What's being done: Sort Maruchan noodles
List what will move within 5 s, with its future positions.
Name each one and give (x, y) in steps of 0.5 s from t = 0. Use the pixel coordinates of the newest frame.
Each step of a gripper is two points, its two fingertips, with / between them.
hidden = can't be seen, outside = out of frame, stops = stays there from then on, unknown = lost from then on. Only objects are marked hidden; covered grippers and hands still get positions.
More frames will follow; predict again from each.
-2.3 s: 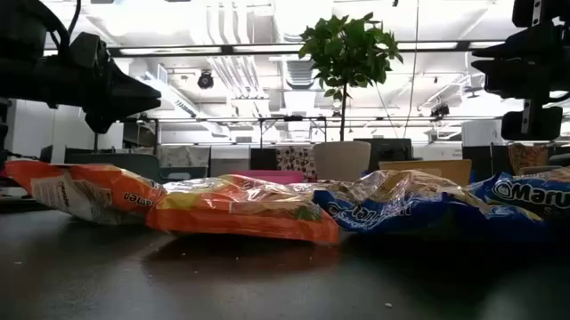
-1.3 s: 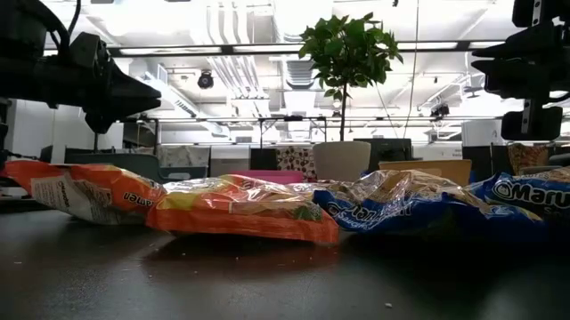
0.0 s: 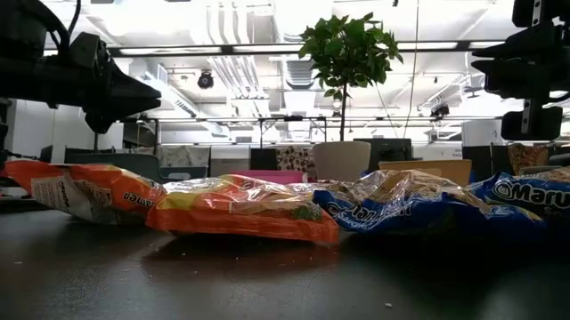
left gripper: (160, 103)/(161, 94) (161, 101)/(162, 87) (161, 96)/(162, 79) (160, 83)/(159, 65) (160, 69)/(157, 50) (162, 56)/(158, 36) (177, 44)/(173, 22) (191, 32)/(187, 8) (210, 71)/(213, 52) (229, 119)/(238, 105) (244, 144)/(256, 132)
right gripper: (471, 64)/(472, 53) (470, 64)/(471, 54) (467, 65)/(469, 56) (460, 68)/(461, 58) (452, 71)/(454, 61) (448, 67)/(449, 58) (455, 39)/(457, 34) (463, 11)/(464, 10) (466, 0)/(467, 0) stops

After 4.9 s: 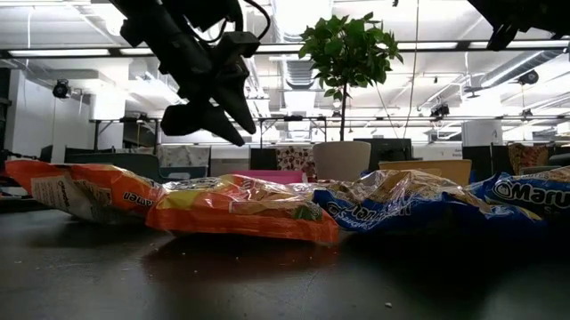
left gripper: (243, 145)/(254, 133) (241, 148)/(263, 129) (235, 168)/(258, 154) (229, 180)/(252, 171) (226, 188)/(248, 182) (241, 177)/(250, 173) (251, 152)/(257, 149) (242, 164)/(258, 159) (232, 175)/(260, 168) (225, 186)/(262, 177) (226, 196)/(266, 186)

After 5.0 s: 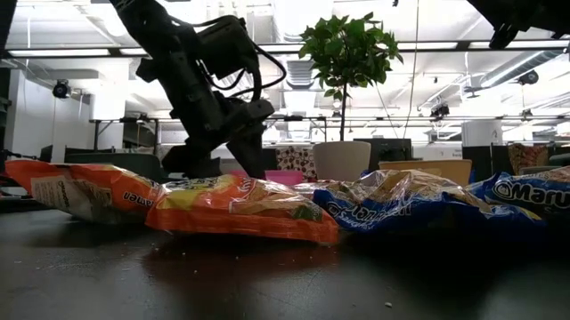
red ramen packet: hidden hidden (221, 188) (227, 143) (198, 117) (177, 137) (174, 166) (173, 174) stops
left gripper: (226, 196)/(266, 186) (232, 192)/(259, 184) (240, 187)/(249, 182) (233, 138)/(241, 137) (197, 110)/(204, 112) (172, 132)/(180, 134) (165, 155)/(174, 154) (186, 135)/(192, 135) (177, 87)/(183, 87) (163, 61)/(170, 61) (168, 55)/(174, 53)

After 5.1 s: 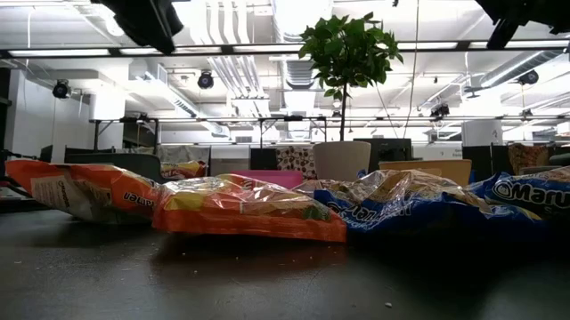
blue and yellow ramen packet: (349, 196) (349, 196) (349, 196) (349, 196) (349, 196) (347, 196) (346, 196) (351, 195) (354, 193) (356, 192) (349, 160)
orange and yellow ramen packet: (248, 209) (248, 209) (248, 209) (248, 209) (246, 209) (241, 209) (237, 209) (237, 209) (238, 211) (233, 212) (228, 211)
left gripper: (169, 54)/(175, 52) (185, 66)/(191, 63) (196, 81)/(202, 78) (227, 88)/(233, 84) (266, 98)/(272, 94) (289, 124)/(294, 120) (308, 158)/(313, 153) (306, 189)/(311, 184) (307, 196)/(311, 191) (304, 199)/(308, 193) (290, 136)/(293, 128)
right gripper: (463, 0)/(465, 0) (414, 21)/(416, 14) (393, 67)/(392, 60) (423, 135)/(417, 131) (437, 167)/(429, 163) (420, 162)/(412, 158) (410, 163)/(400, 157) (406, 179)/(381, 166) (394, 193)/(352, 167) (352, 194)/(327, 176) (332, 157)/(320, 148)

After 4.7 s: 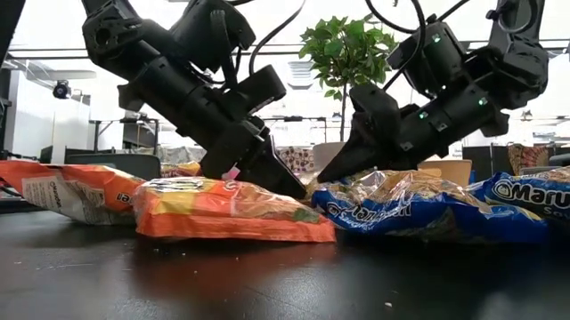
blue and yellow ramen packet: (356, 192) (345, 138) (344, 118) (344, 118) (345, 119) (330, 108) (304, 88) (284, 104) (267, 128) (263, 151) (261, 163)
left gripper: (302, 199)/(306, 194) (282, 94)/(284, 85) (277, 43)/(276, 19) (294, 77)/(307, 48) (315, 84)/(322, 73) (313, 70)/(316, 65) (301, 46)/(304, 40) (284, 67)/(287, 62) (267, 99)/(270, 96) (265, 126)/(268, 123) (260, 140)/(266, 137)
right gripper: (332, 194)/(317, 180) (332, 132)/(322, 126) (335, 112)/(328, 108) (335, 112)/(329, 109) (336, 113)/(329, 109) (340, 98)/(337, 86) (349, 71)/(352, 41) (357, 57)/(359, 26) (364, 45)/(363, 18) stops

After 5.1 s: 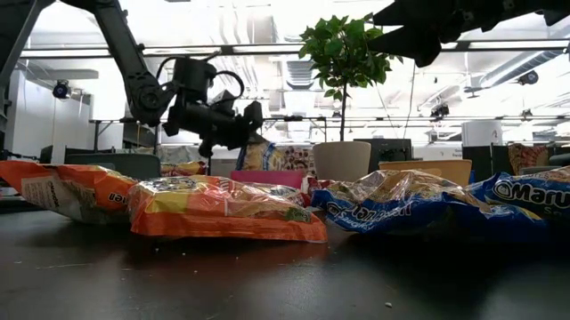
blue and yellow ramen packet: (260, 165) (259, 168) (251, 175) (251, 175) (251, 175) (251, 175) (251, 177) (251, 180) (269, 171) (279, 168) (280, 169)
left gripper: (259, 142)/(265, 140) (249, 151)/(265, 147) (254, 134)/(265, 127) (253, 135)/(262, 129) (240, 150)/(251, 149) (240, 162)/(249, 162) (244, 166)/(250, 165) (245, 171)/(250, 169) (268, 164)/(273, 163) (277, 159)/(281, 158) (279, 158)/(284, 157)
right gripper: (366, 44)/(364, 18) (367, 47)/(365, 20) (367, 50)/(365, 25) (367, 50)/(366, 25) (369, 53)/(367, 28) stops

